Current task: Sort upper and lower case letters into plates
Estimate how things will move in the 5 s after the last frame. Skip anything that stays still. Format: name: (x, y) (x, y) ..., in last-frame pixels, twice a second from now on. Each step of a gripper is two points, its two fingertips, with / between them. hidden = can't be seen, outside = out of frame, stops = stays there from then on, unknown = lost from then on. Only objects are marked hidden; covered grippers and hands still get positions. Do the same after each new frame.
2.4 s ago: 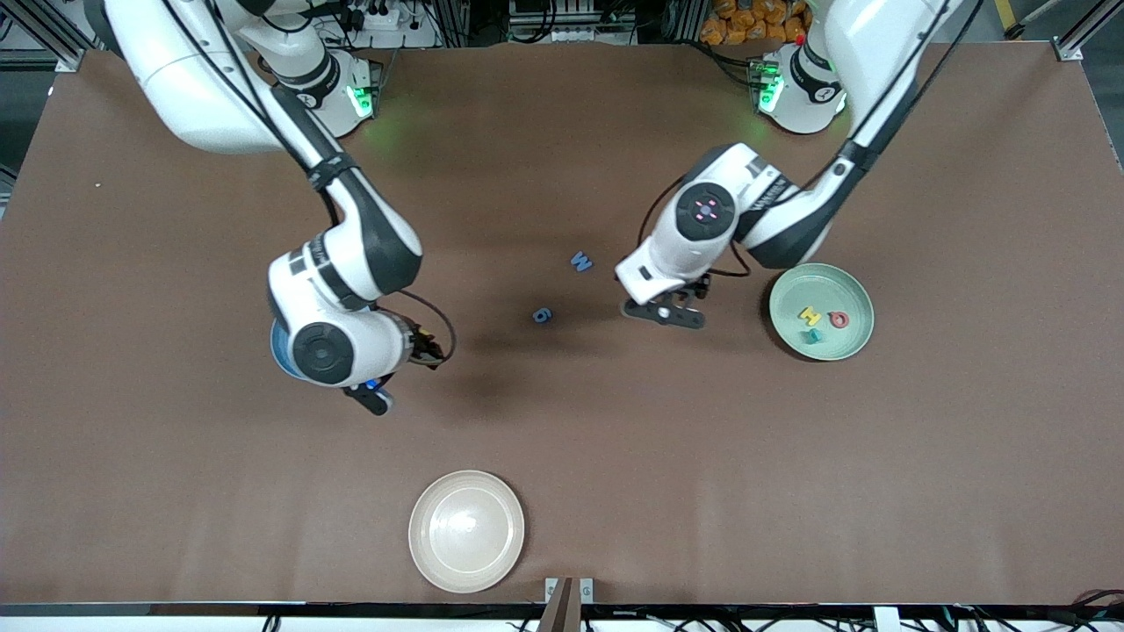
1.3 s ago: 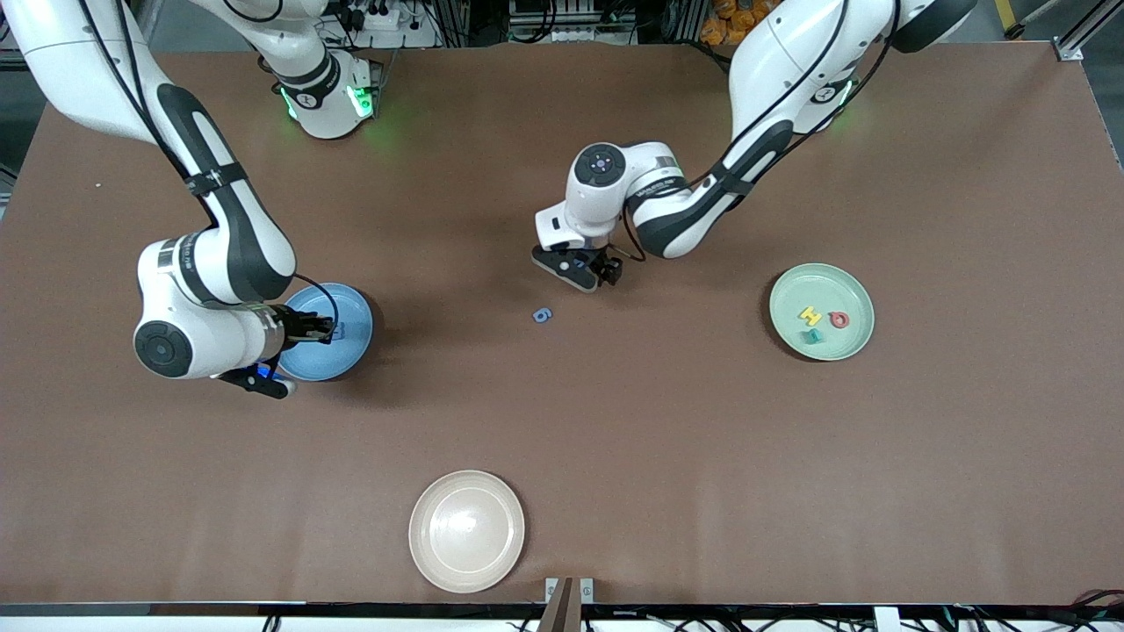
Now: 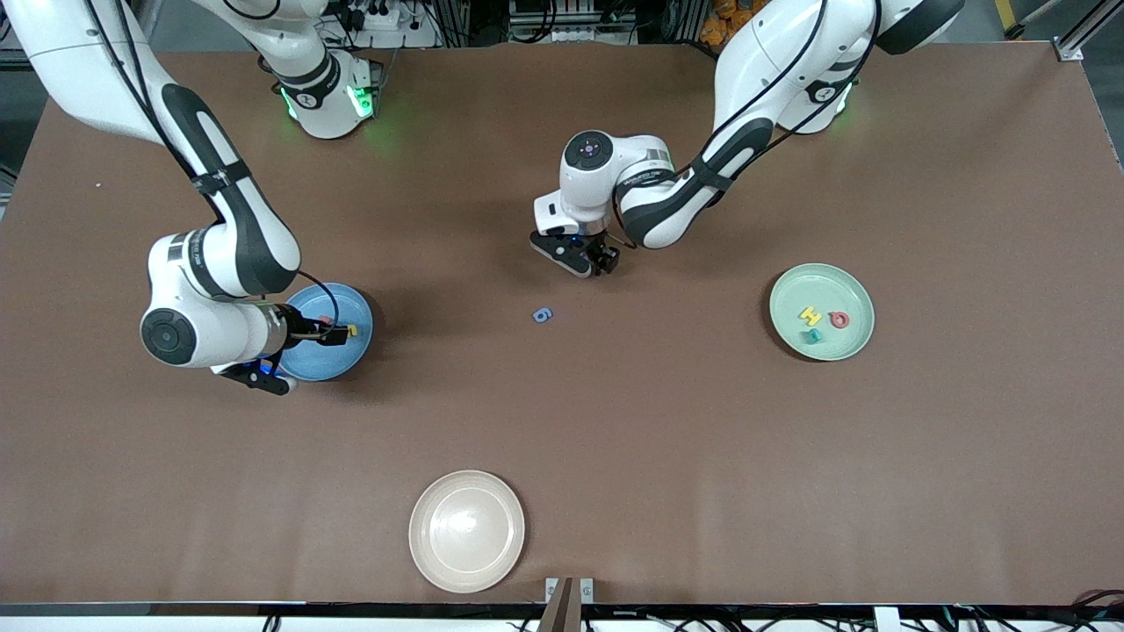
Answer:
robot's left gripper: (567, 253)/(597, 271) (570, 255)/(596, 271) (571, 256)/(594, 270) (574, 259)/(590, 269) (579, 269)/(595, 278) (630, 304)/(650, 310) (749, 334)/(772, 337) (800, 322)/(821, 322) (798, 313)/(833, 312) (804, 316)/(859, 313) (850, 340)/(912, 332)
robot's right gripper: (300, 317)/(343, 330) (306, 320)/(351, 332) (309, 321)/(354, 332) (310, 321)/(355, 332) (312, 321)/(357, 331) (371, 317)/(416, 329) (472, 288)/(510, 311) (507, 291)/(534, 324) (525, 290)/(552, 321) (527, 298)/(552, 328) (528, 300)/(551, 327)

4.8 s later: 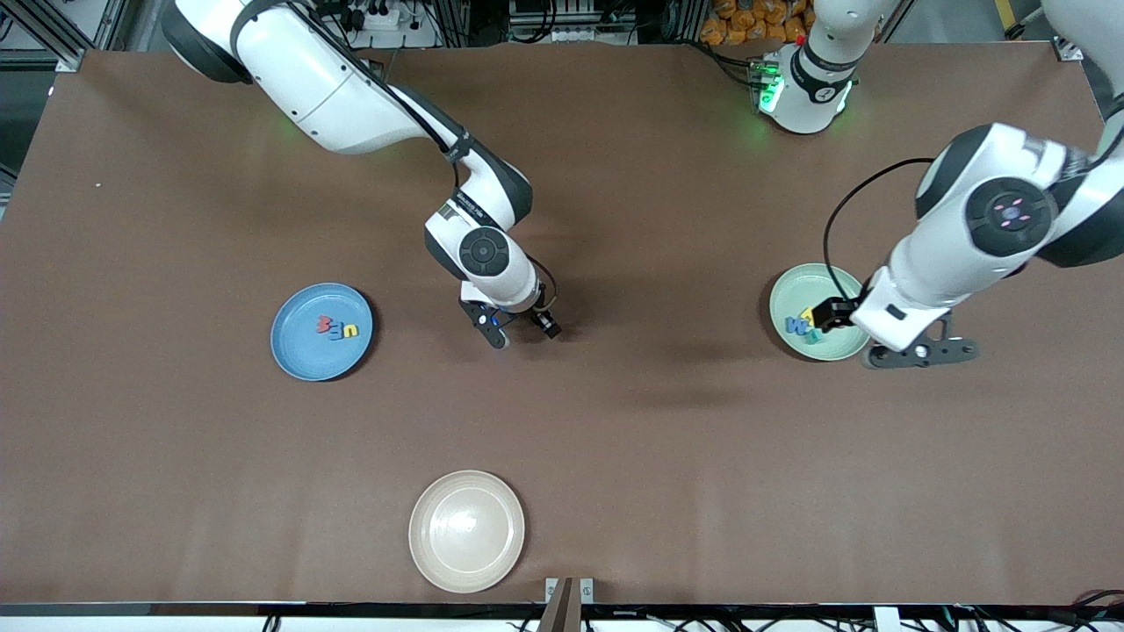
robot's left gripper: (825, 328)/(885, 322) (876, 346)/(940, 335) (877, 346)/(941, 336) (855, 367)/(921, 358) (856, 372)/(922, 365) (891, 360)/(960, 352) (927, 314)/(998, 308) (935, 287)/(1005, 283) (926, 275)/(997, 274) (915, 270)/(989, 271) (918, 269)/(995, 269)
robot's right gripper: (526, 299)/(550, 327) (528, 301)/(551, 327) (537, 310)/(548, 323) (536, 312)/(545, 322) (493, 315)/(502, 325) (382, 314)/(394, 323) (320, 320)/(332, 326) (294, 325)/(317, 335) (272, 327)/(316, 345) (218, 328)/(271, 342) (133, 292)/(197, 311)

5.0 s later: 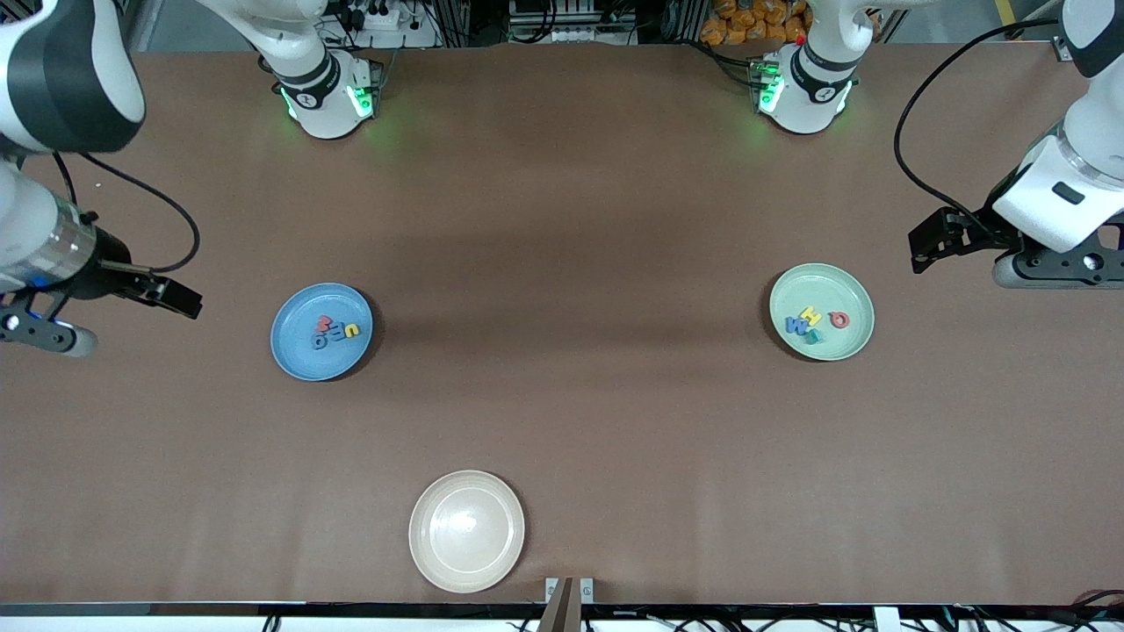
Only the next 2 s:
robot's left gripper: (917, 269)/(994, 269) (942, 269)/(1019, 266) (929, 240)/(1003, 239) stops
robot's right gripper: (134, 293)/(197, 312) (92, 259)/(159, 278) (92, 250)/(160, 265) (81, 237)/(149, 252) (83, 233)/(151, 248)

